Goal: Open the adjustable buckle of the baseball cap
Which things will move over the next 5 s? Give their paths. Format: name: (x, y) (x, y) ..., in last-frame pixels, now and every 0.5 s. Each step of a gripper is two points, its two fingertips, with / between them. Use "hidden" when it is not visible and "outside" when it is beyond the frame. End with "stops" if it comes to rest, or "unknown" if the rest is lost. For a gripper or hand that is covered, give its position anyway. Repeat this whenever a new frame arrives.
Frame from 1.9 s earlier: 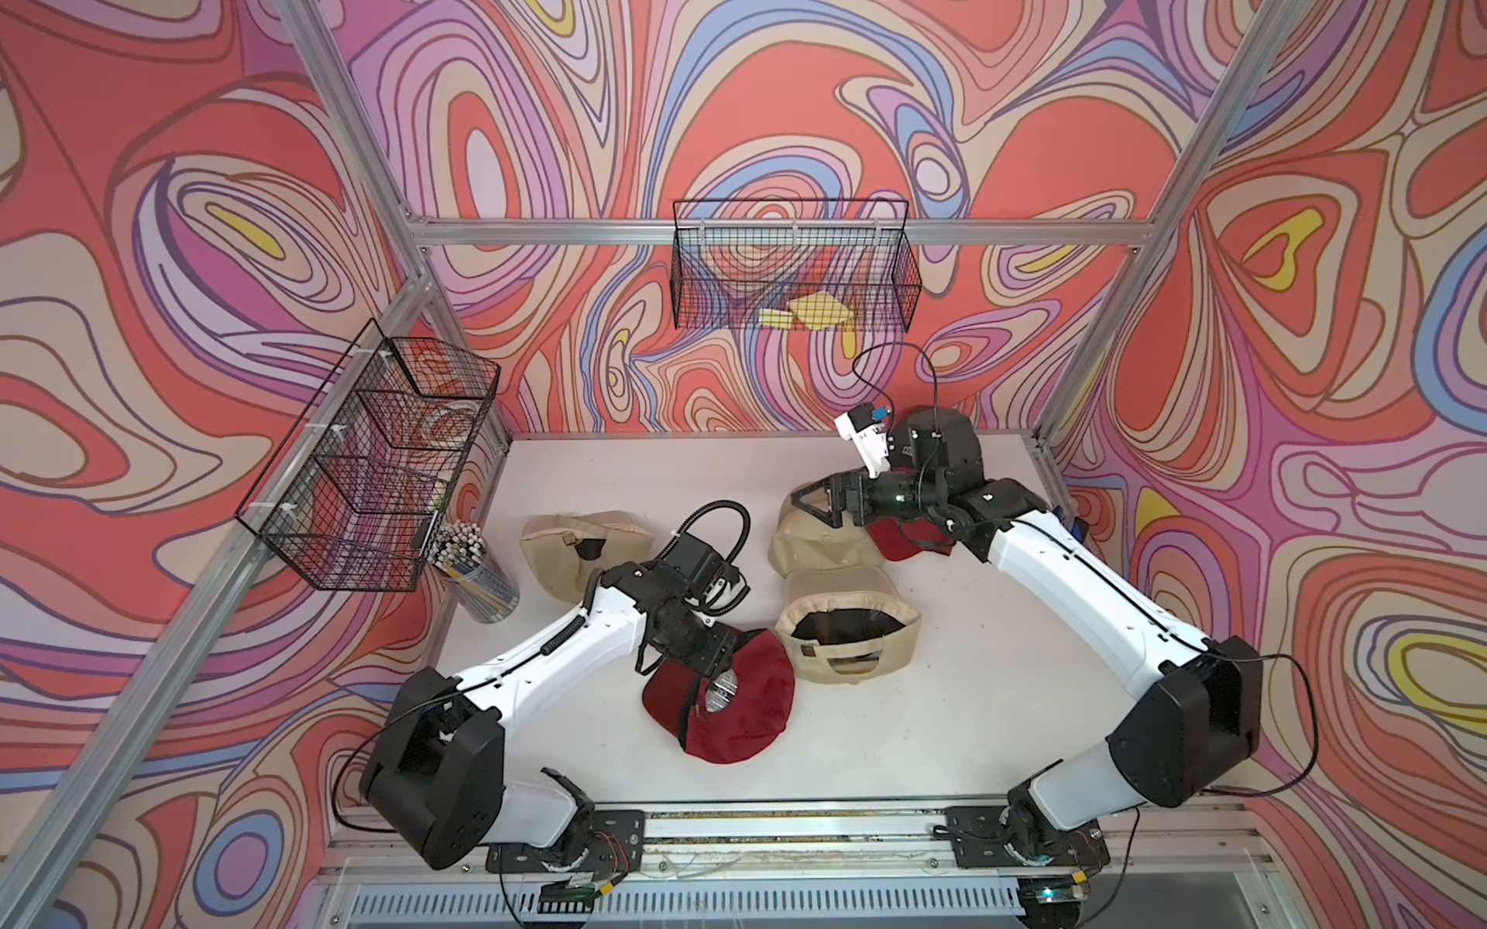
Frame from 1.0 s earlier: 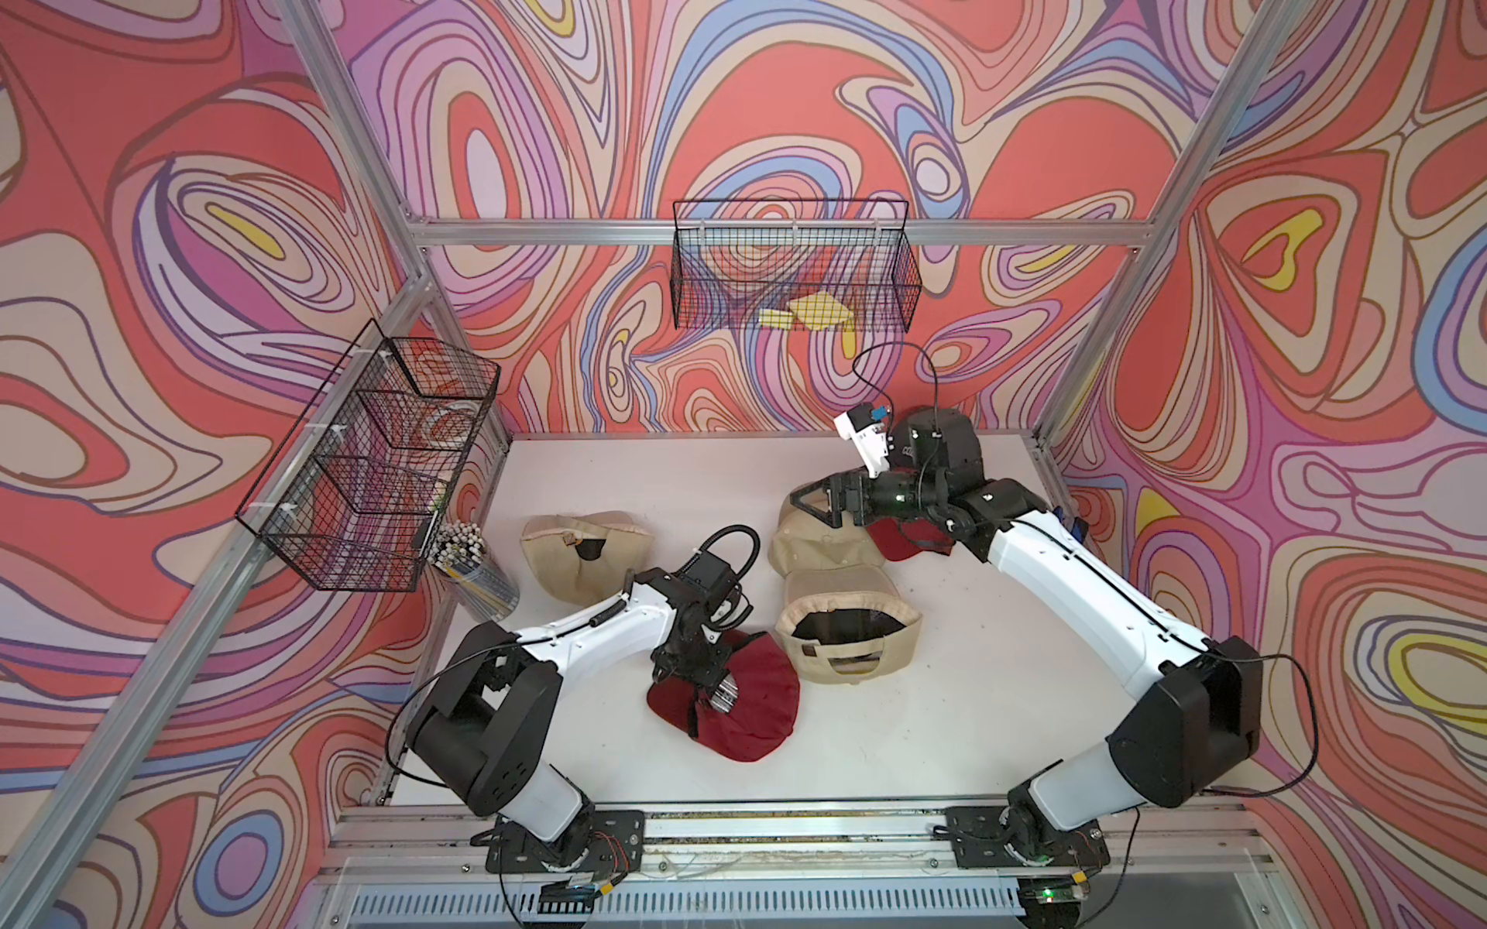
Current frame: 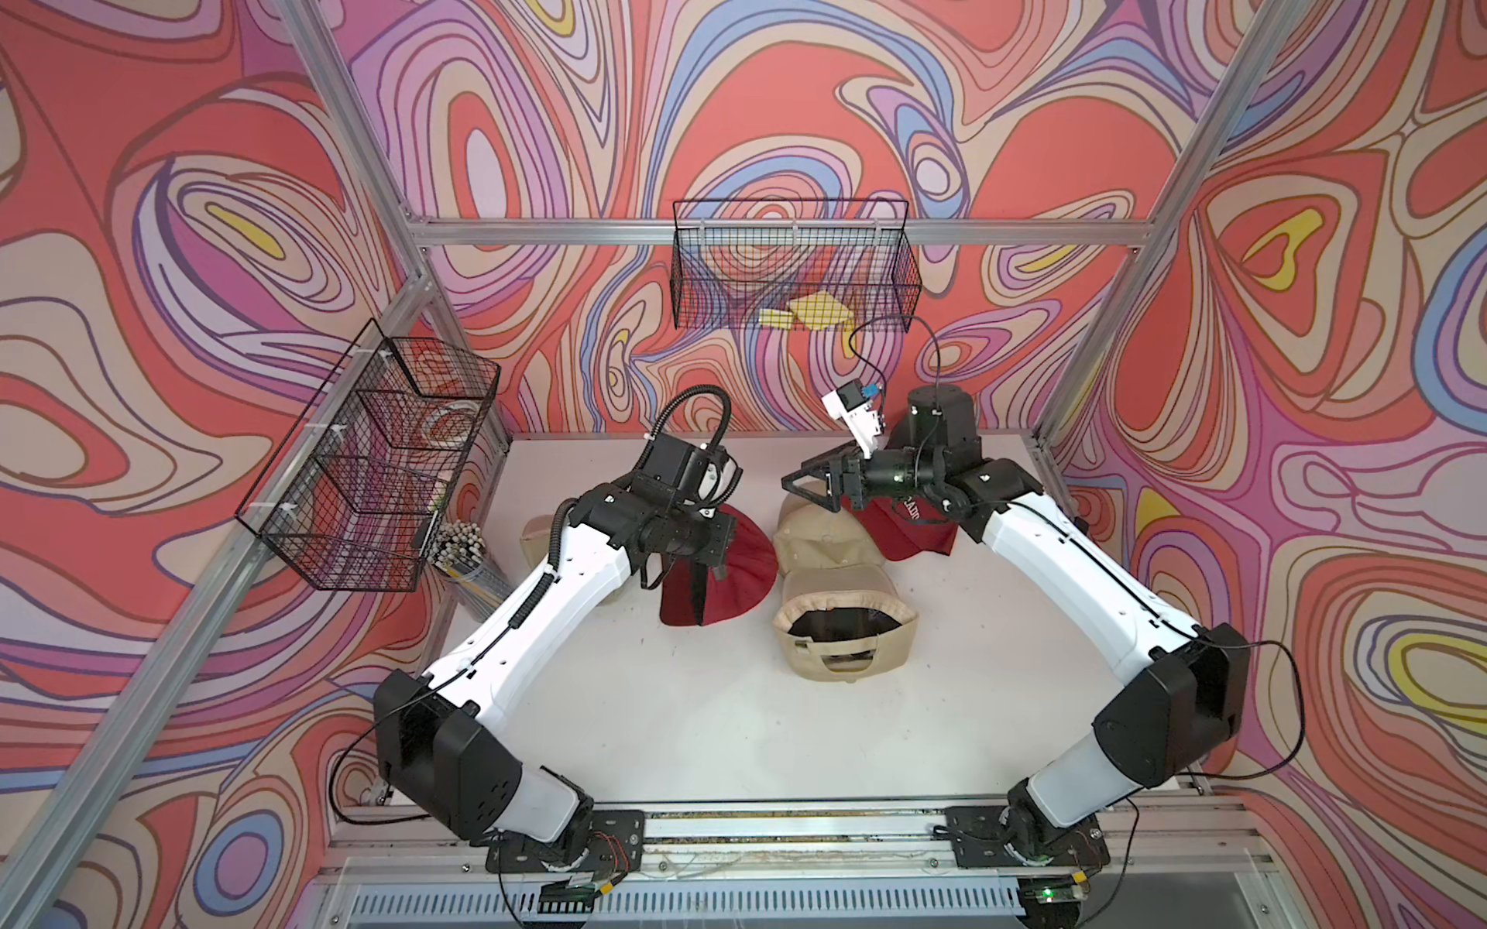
dark red baseball cap: (718, 567) (757, 532) (761, 553) (765, 574) (765, 570) (762, 547) (754, 524) (750, 522) (748, 528) (754, 540) (761, 550)
robot's left gripper: (722, 536)/(723, 537) (735, 497)/(737, 498) (749, 503)/(751, 505) (757, 531)/(758, 533) (760, 532)/(760, 534) (735, 496)/(761, 528) (700, 494)/(747, 530) (697, 480)/(722, 494) (720, 481)/(722, 482) (734, 494)/(735, 495) (741, 499)/(742, 501)
robot's right gripper: (784, 482)/(802, 469) (780, 499)/(794, 485) (784, 506)/(804, 478) (788, 545)/(793, 487) (770, 562)/(768, 517) (762, 519)/(762, 517) (764, 480)/(764, 478) (762, 473)/(763, 471) (757, 492)/(771, 470) (761, 468)/(777, 442) (752, 499)/(763, 484)

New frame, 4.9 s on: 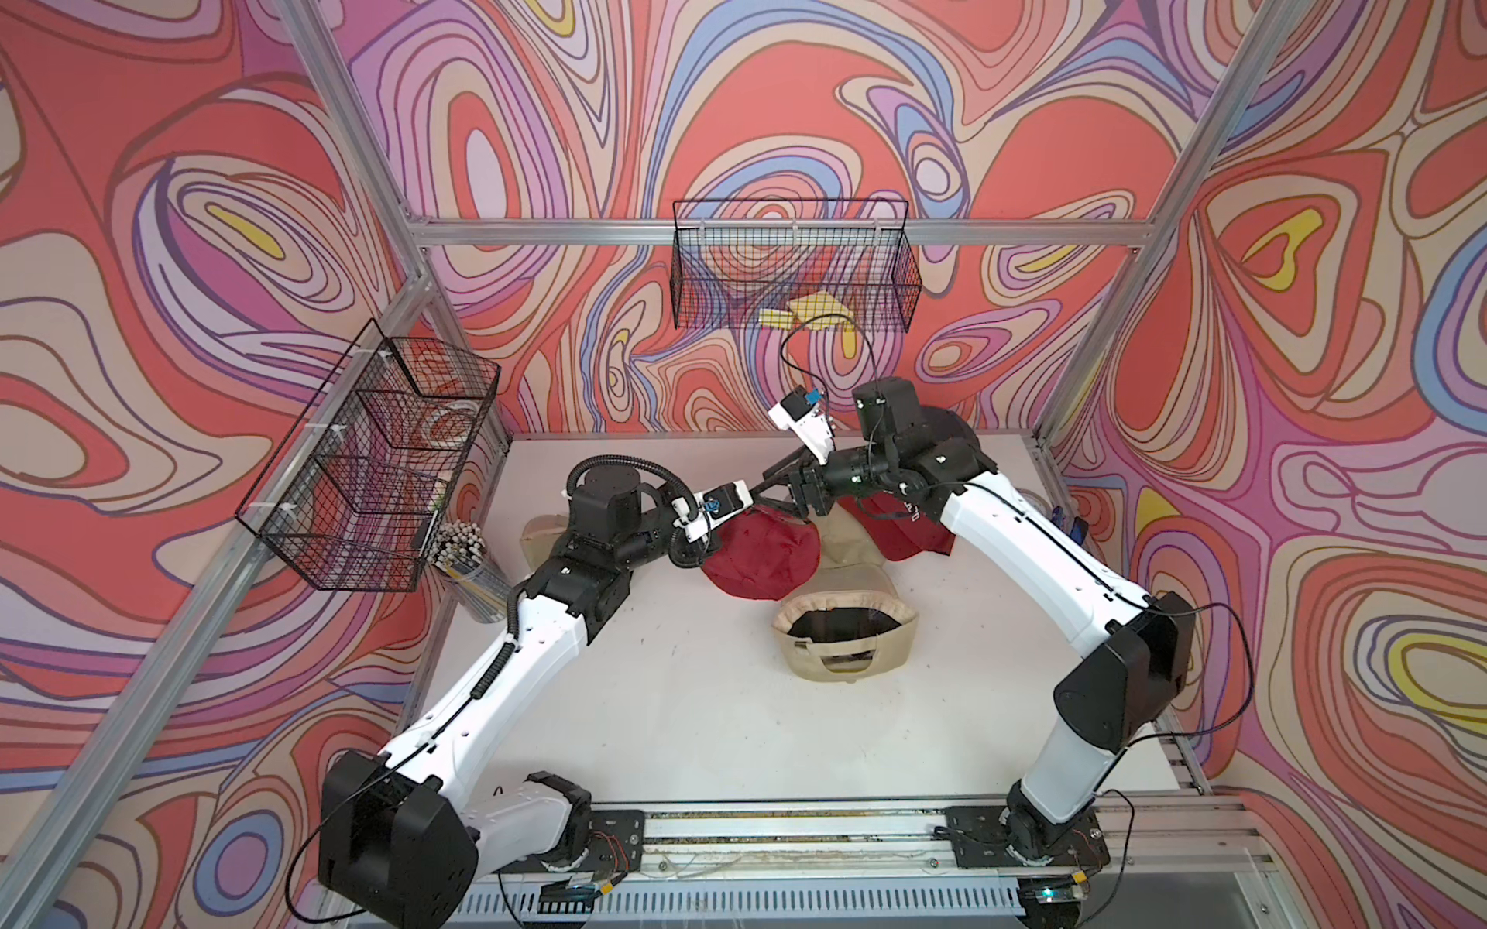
robot's left gripper: (740, 497)/(741, 499) (744, 490)/(745, 492) (725, 462)/(751, 502) (726, 467)/(753, 500) (747, 485)/(748, 486) stops
robot's right gripper: (751, 496)/(764, 479) (750, 511)/(755, 503) (759, 512)/(760, 512) (765, 494)/(765, 493) (764, 497)/(764, 496) (771, 500)/(789, 475) (784, 481)/(800, 461) (773, 508)/(785, 483) (755, 511)/(767, 484) (761, 506)/(767, 492) (764, 500)/(765, 498)

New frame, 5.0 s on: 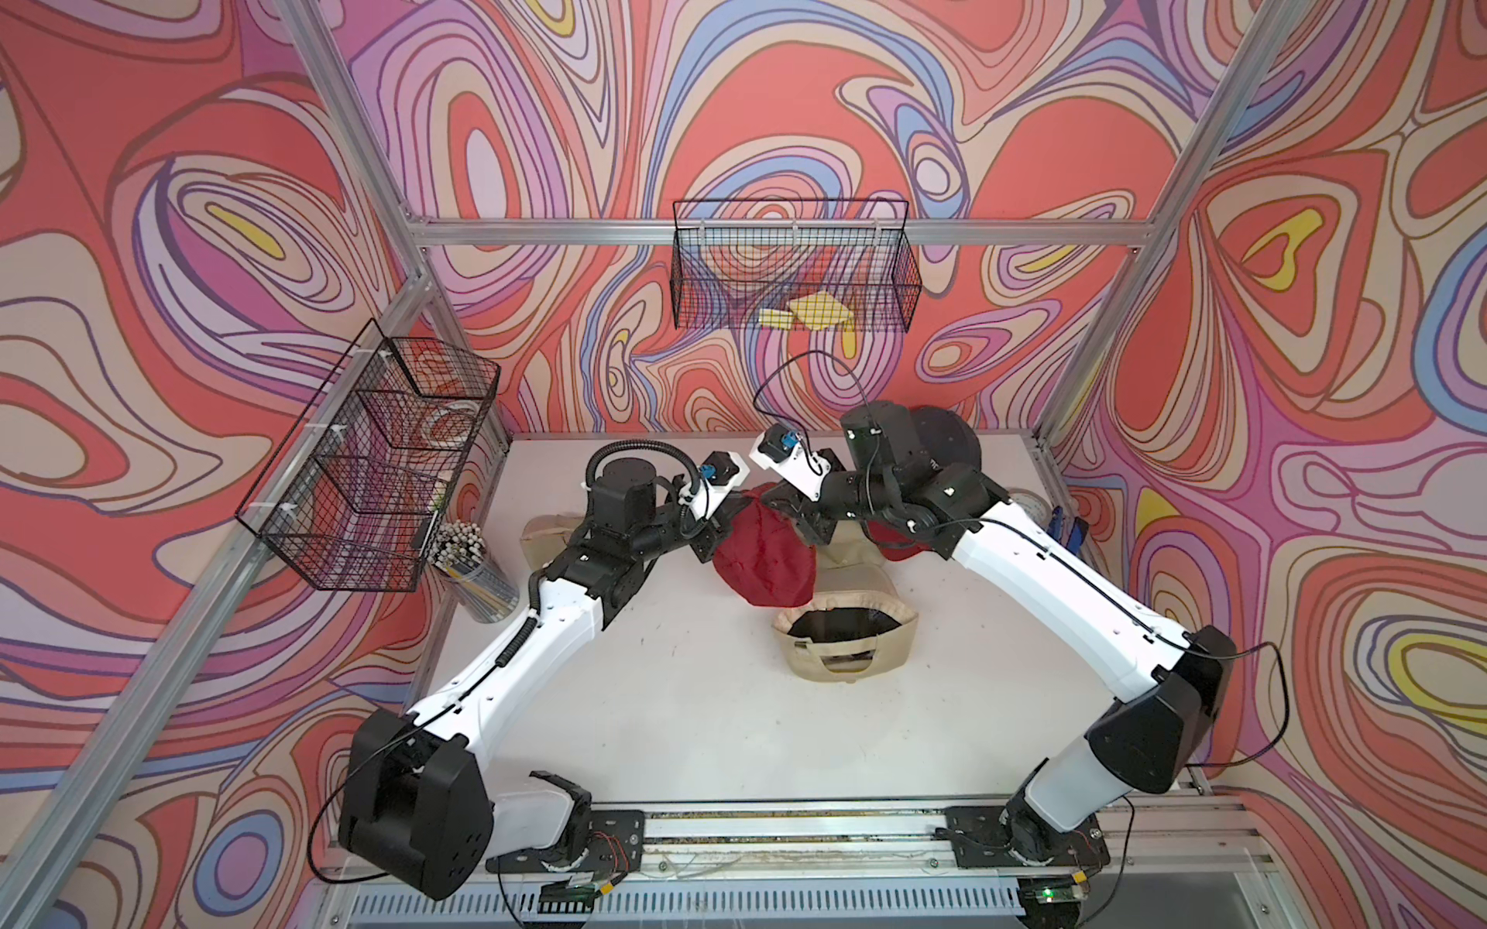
robot's left gripper: (749, 496)/(750, 497) (748, 493)/(749, 494) (748, 494)/(749, 495) (750, 498)/(751, 500) (754, 504)/(755, 505) (754, 504)/(755, 505) (748, 496)/(760, 514) (755, 501)/(772, 537) (758, 500)/(775, 534) stops
robot's right gripper: (764, 500)/(765, 498) (773, 498)/(776, 492) (797, 492)/(821, 464) (797, 527)/(814, 502) (792, 524)/(801, 505) (790, 525)/(797, 511) (792, 523)/(792, 521) stops

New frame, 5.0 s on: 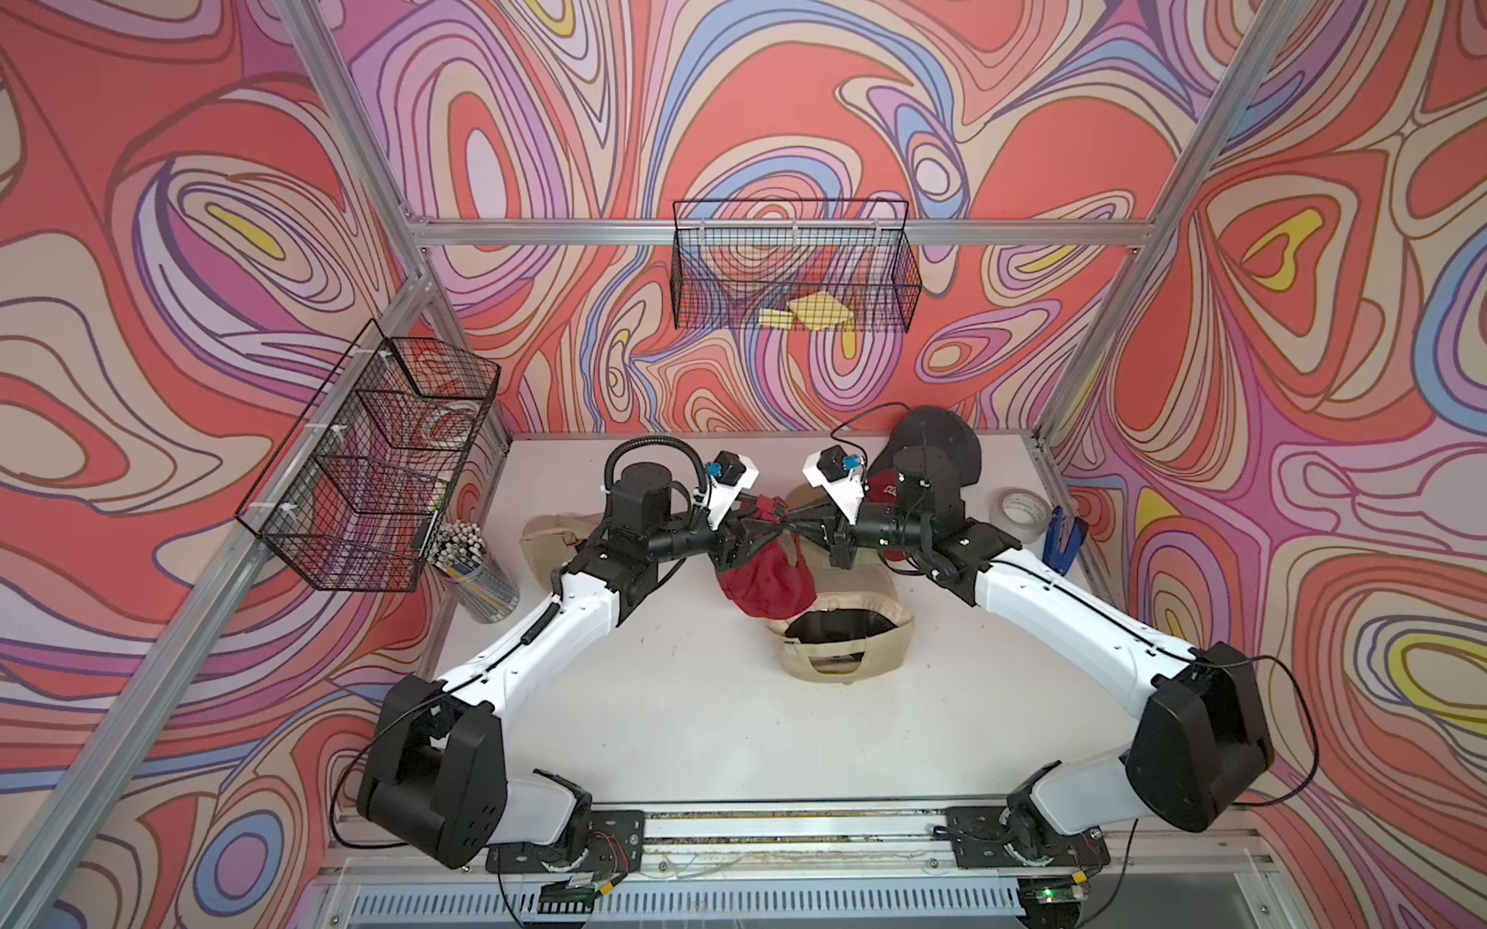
dark red baseball cap: (764, 564) (764, 566) (766, 570) (766, 573) (765, 576) (766, 574) (771, 564) (760, 546) (735, 518) (711, 490) (700, 492)
robot's left gripper: (768, 504)/(783, 528) (776, 510)/(785, 525) (772, 514)/(781, 536) (767, 515)/(778, 542) (768, 520)/(775, 540) (772, 534)/(773, 536) (774, 516)/(775, 518) (748, 484)/(749, 485) (715, 458)/(716, 459) (692, 440)/(694, 441) (661, 466)/(694, 473)
robot's right gripper: (780, 521)/(781, 520) (778, 521)/(779, 519) (778, 525)/(779, 524) (777, 530)/(778, 528) (771, 530)/(771, 529) (772, 534)/(772, 533) (774, 528)/(774, 526) (778, 526)/(778, 525) (775, 535)/(802, 497) (781, 530)/(812, 494) (786, 537)/(820, 505)

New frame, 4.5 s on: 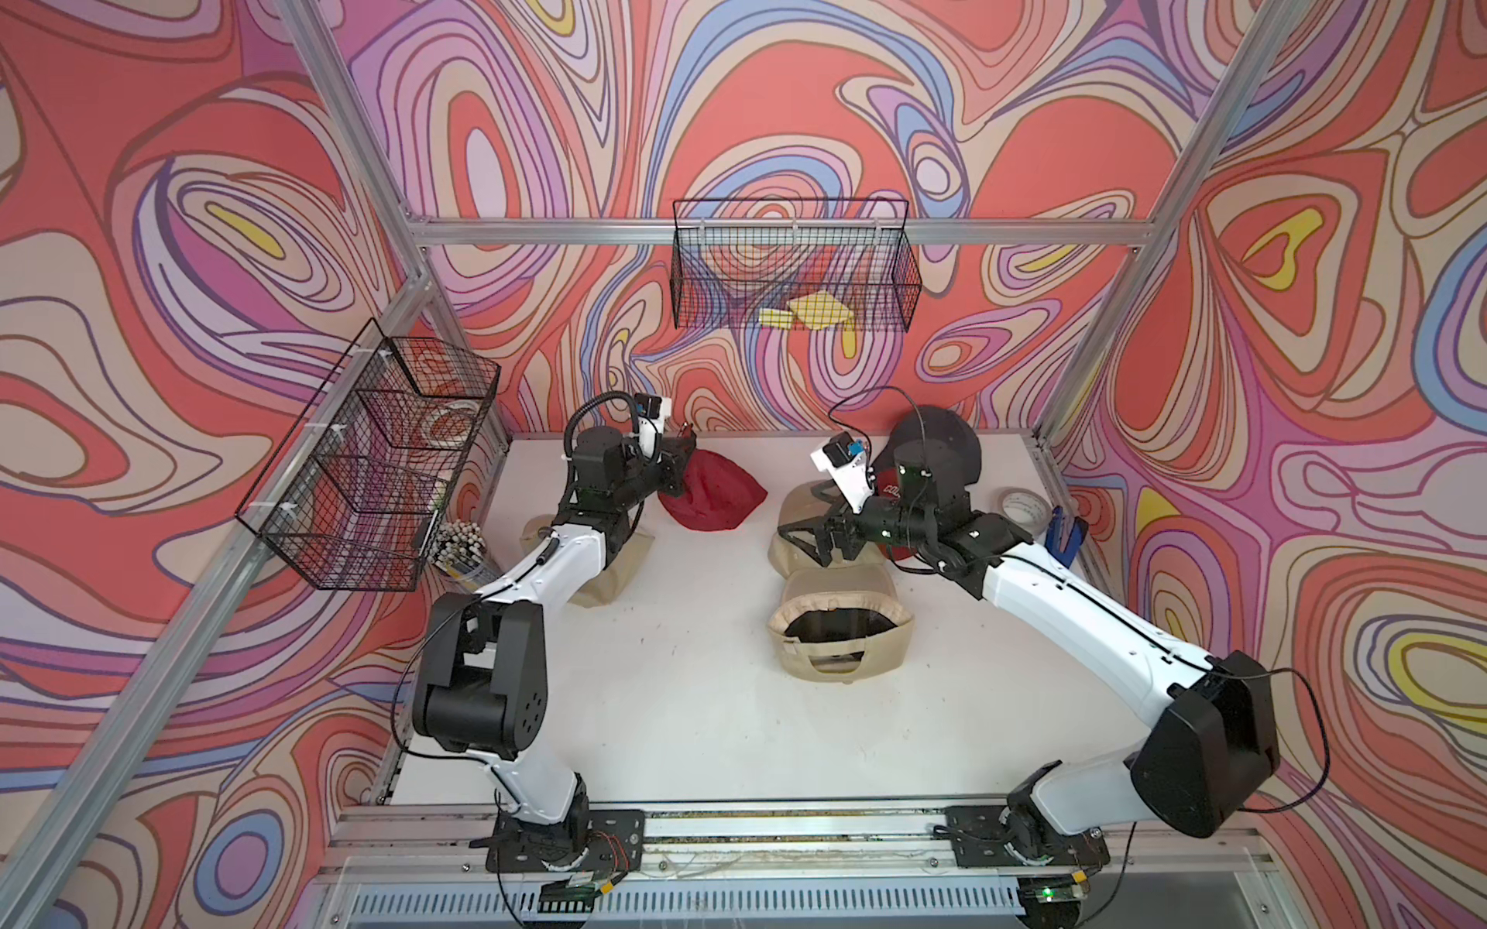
dark red baseball cap: (711, 490) (700, 492) (689, 495) stops
beige baseball cap: (841, 634) (841, 634) (841, 634) (841, 634) (841, 634) (827, 615) (792, 569) (757, 523) (746, 520) stops
robot's left gripper: (692, 440)/(694, 441) (661, 466)/(694, 473) (699, 459)/(734, 462) (735, 589)/(771, 591) (755, 621)/(790, 621) (784, 624)/(785, 624) (751, 516)/(752, 516) (737, 474)/(739, 475) (734, 477)/(736, 478) stops
robot's right gripper: (781, 530)/(812, 494) (786, 537)/(820, 505) (830, 532)/(880, 523) (882, 541)/(931, 546) (878, 541)/(925, 545) (876, 540)/(922, 543) (864, 538)/(903, 536) (837, 537)/(847, 515) (770, 570)/(781, 534) (733, 576)/(754, 537) (710, 570)/(729, 538)

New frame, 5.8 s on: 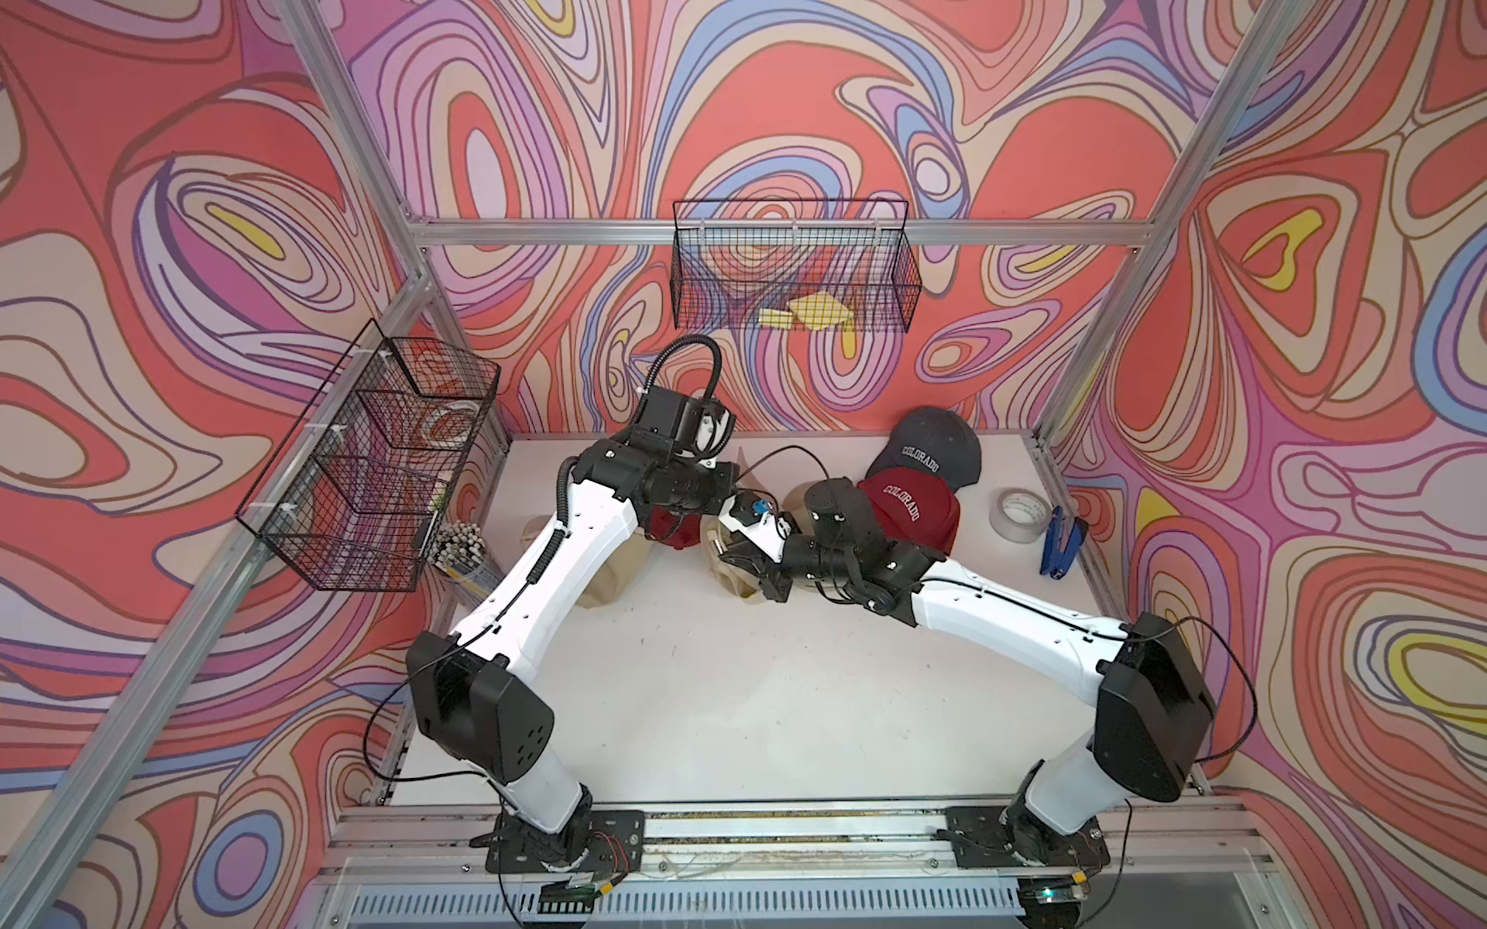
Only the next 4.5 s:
beige baseball cap: (743, 530) (753, 535) (763, 540) (767, 541) (769, 541) (771, 543) (776, 550) (780, 557) (784, 564) (788, 571)
robot's left gripper: (733, 493)/(737, 493) (737, 494)/(761, 497) (735, 476)/(764, 500) (750, 479)/(770, 510) (757, 489)/(774, 522) (761, 497)/(773, 522) (772, 511)/(777, 523) (772, 505)/(772, 506) (783, 521)/(784, 523) (791, 532)/(791, 533)
robot's right gripper: (721, 555)/(721, 554) (757, 542)/(758, 540) (776, 514)/(777, 513) (779, 518)/(780, 517) (784, 517)/(784, 516) (783, 523)/(783, 522) (783, 524)/(783, 523) (790, 510)/(800, 494) (806, 483)/(819, 469) (799, 503)/(808, 492)

